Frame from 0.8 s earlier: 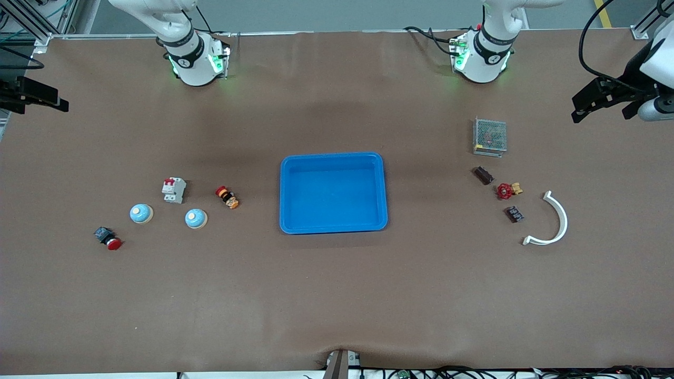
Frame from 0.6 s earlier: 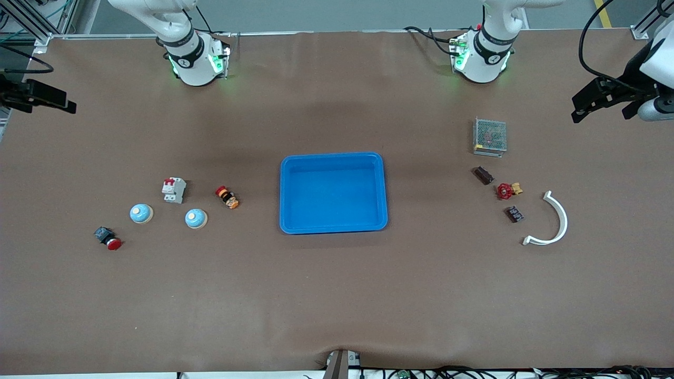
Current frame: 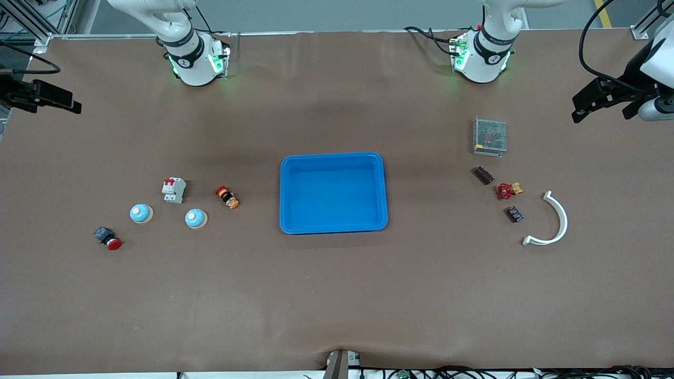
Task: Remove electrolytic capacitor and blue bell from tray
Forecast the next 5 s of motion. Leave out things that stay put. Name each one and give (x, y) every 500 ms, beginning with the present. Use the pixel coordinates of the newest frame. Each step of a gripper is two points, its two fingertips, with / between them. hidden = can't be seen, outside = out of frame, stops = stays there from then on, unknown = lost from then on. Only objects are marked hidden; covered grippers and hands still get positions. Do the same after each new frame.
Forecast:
robot's left gripper: (576, 119)/(622, 116) (575, 117)/(622, 114) (576, 117)/(623, 113) (577, 118)/(624, 115) (577, 118)/(624, 115) (576, 118)/(623, 115) (573, 119)/(620, 116) (570, 118)/(616, 115) (568, 120)/(614, 117) (564, 123)/(610, 121) (560, 119)/(606, 117)
robot's right gripper: (40, 108)/(80, 109) (39, 108)/(80, 109) (40, 108)/(80, 109) (18, 103)/(62, 105) outside/(47, 117) outside/(49, 126) outside/(50, 128) outside/(51, 128) (2, 133)/(53, 131) (18, 144)/(66, 142) (25, 164)/(72, 162)

